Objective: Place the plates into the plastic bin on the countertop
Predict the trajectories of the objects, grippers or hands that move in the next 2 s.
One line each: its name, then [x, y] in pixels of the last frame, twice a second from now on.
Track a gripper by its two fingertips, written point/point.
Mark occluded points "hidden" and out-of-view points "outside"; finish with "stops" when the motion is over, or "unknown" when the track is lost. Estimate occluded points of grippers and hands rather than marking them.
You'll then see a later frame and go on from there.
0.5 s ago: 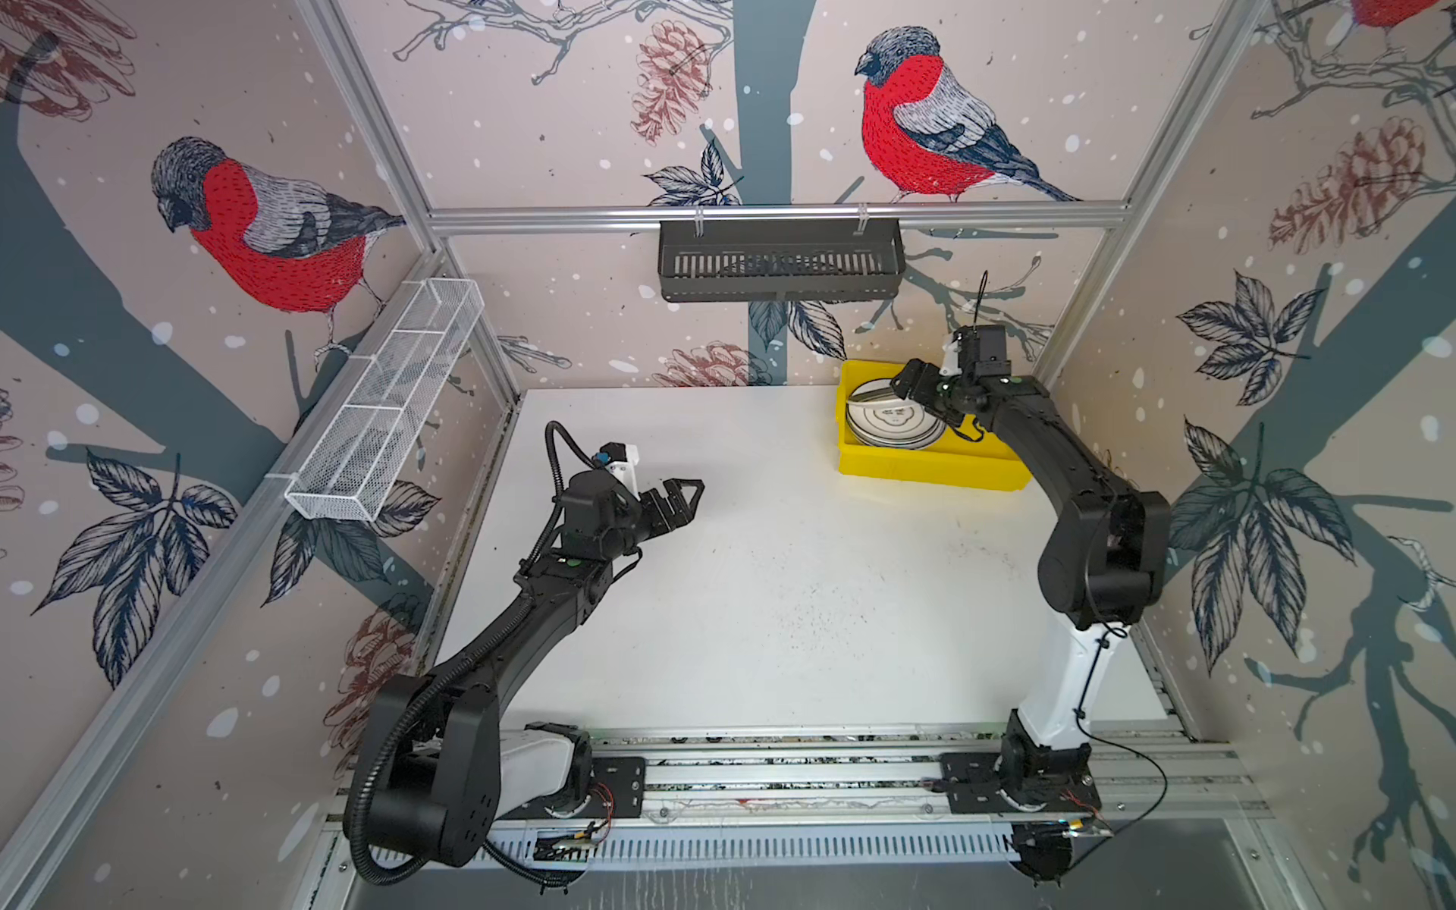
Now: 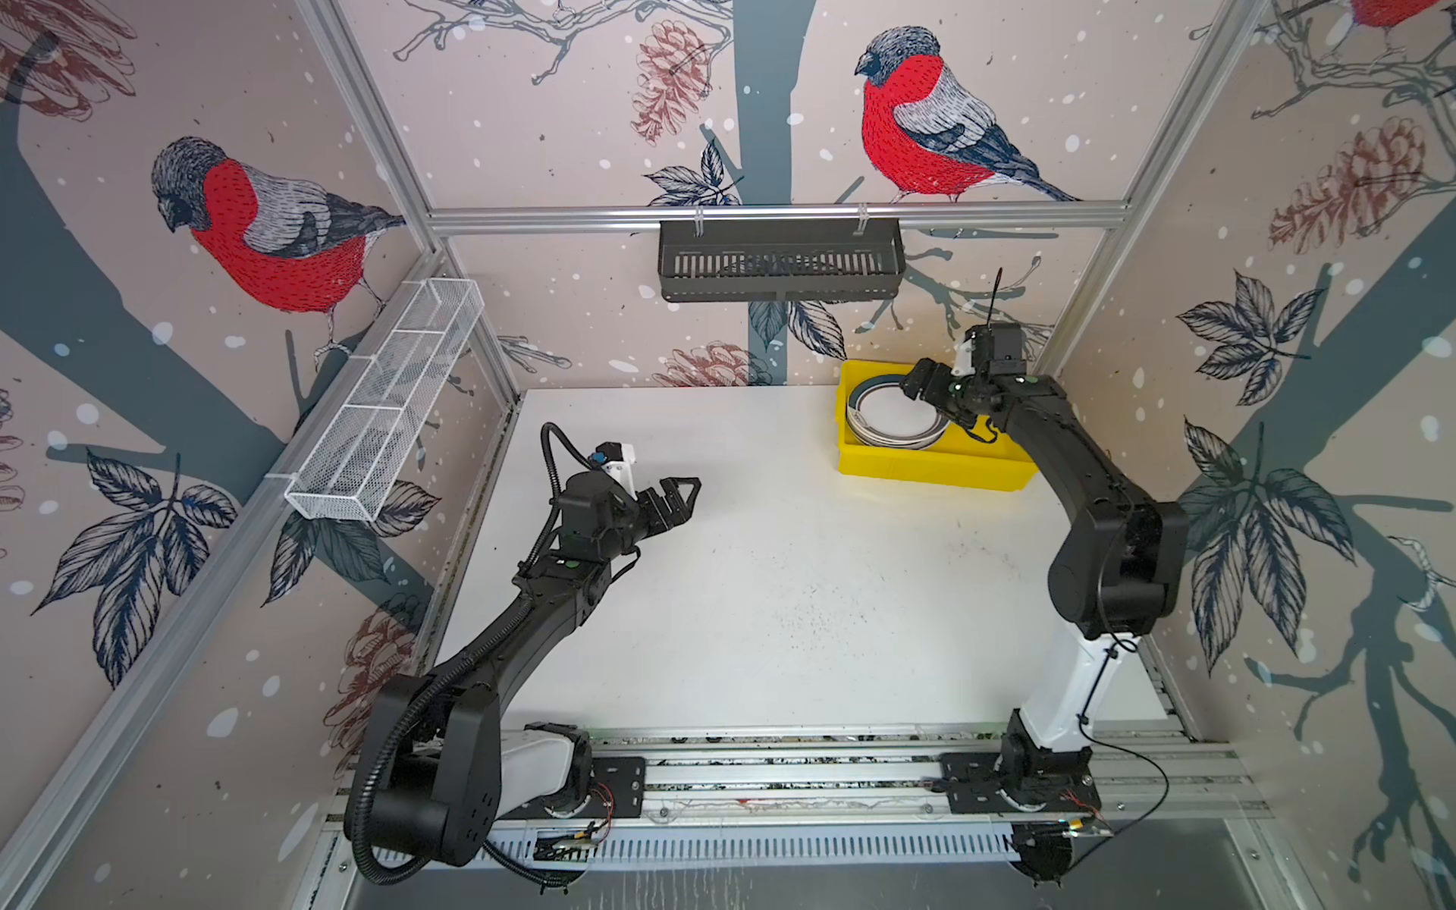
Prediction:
left gripper: [698, 480]/[664, 478] [653, 498]/[613, 498] [607, 516]/[562, 518] [599, 517]/[551, 519] [611, 510]/[564, 511]
right gripper: [905, 394]/[905, 378] [938, 442]/[960, 431] [970, 490]/[1015, 484] [989, 516]/[1043, 509] [986, 511]/[1039, 506]

